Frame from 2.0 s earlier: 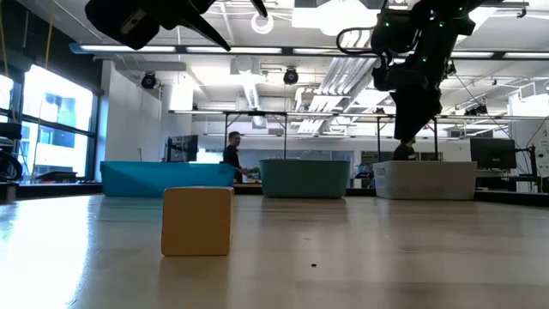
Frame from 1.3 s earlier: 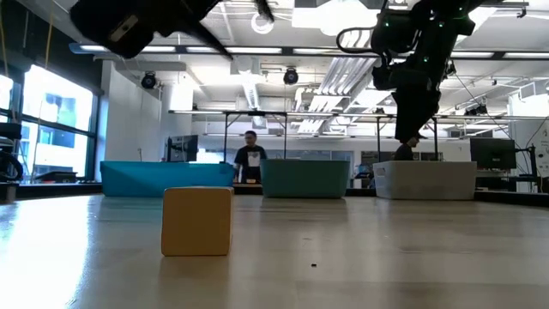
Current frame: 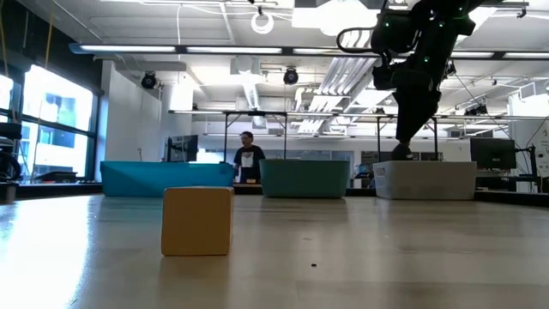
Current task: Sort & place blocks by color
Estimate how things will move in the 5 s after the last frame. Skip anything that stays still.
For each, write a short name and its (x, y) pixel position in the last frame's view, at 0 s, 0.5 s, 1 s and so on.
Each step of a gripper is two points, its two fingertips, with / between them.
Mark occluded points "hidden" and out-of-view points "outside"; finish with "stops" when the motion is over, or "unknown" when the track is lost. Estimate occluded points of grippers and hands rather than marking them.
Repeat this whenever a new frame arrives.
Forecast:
orange block: (198, 221) (198, 221) (198, 221) (198, 221) (200, 221) (193, 221) (171, 221) (241, 200) (282, 170) (292, 140) (290, 137)
robot's left gripper: (255, 0)/outside (248, 41)/(278, 25) (214, 90)/(253, 77) (198, 147)/(245, 137) (181, 166)/(252, 154) (173, 221)/(246, 216) (177, 242)/(214, 243) (252, 215)/(275, 213) (294, 179)/(307, 176) (299, 143)/(307, 140) (297, 137)/(304, 133)
robot's right gripper: (399, 141)/(403, 143) (399, 141)/(403, 143) (399, 141)/(403, 144) (399, 141)/(403, 144) (399, 140)/(402, 143) (398, 140)/(401, 143) (397, 140)/(401, 143) (396, 140)/(402, 143) (395, 140)/(404, 144) (392, 140)/(404, 143) (357, 123)/(369, 128)

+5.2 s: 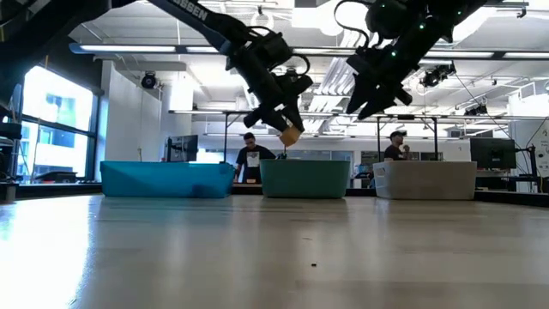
robot's left gripper: (295, 134)/(302, 130) (285, 135)/(295, 130) (286, 111)/(296, 101) (276, 55)/(284, 41) (217, 51)/(218, 30) (168, 62)/(161, 40) (148, 80)/(143, 61) (145, 93)/(139, 74) stops
robot's right gripper: (348, 115)/(358, 120) (347, 109)/(357, 113) (351, 107)/(361, 111) (332, 95)/(341, 102) (310, 63)/(319, 76) (305, 49)/(313, 66) (304, 45)/(312, 64) (312, 20)/(317, 41) (375, 11)/(378, 27) (400, 41)/(401, 56) (424, 56)/(422, 73)

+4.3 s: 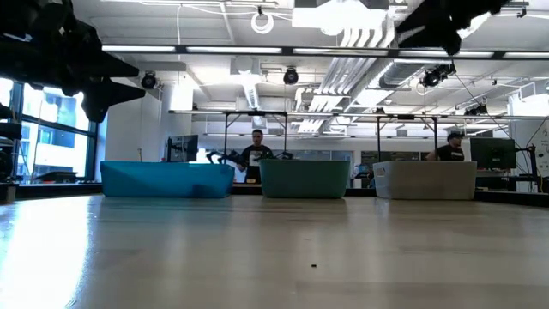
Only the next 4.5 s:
robot's right gripper: (394, 28)/(396, 42) (416, 53)/(415, 69) (421, 79)/(418, 96) (420, 82)/(416, 99) stops

